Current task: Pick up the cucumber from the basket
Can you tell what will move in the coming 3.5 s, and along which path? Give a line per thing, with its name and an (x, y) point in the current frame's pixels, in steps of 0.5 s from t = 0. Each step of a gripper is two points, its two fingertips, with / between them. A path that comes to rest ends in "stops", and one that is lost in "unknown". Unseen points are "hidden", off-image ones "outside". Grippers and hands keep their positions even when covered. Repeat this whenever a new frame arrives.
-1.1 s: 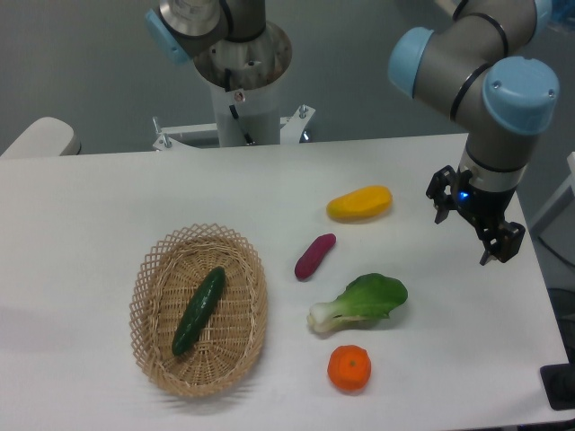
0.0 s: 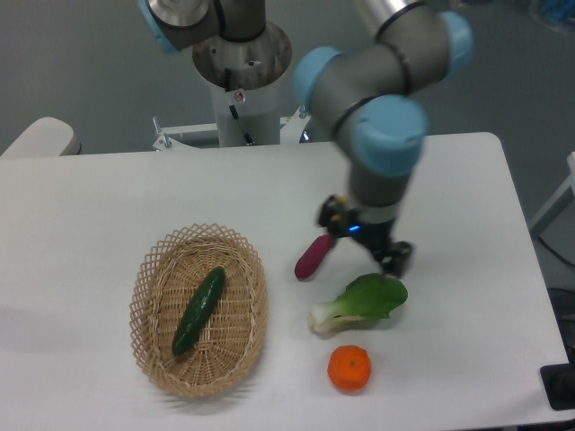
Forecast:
dark green cucumber: (199, 311) (199, 311) (199, 311) (199, 313) (200, 315) (210, 317) (277, 319) (370, 294)
gripper: (384, 275)/(338, 245) (281, 286)/(230, 271) (234, 298)/(190, 281) (229, 301)/(187, 284) (220, 302)/(201, 294) (220, 303)/(207, 297) (282, 310)/(267, 302) (400, 286)/(385, 277)

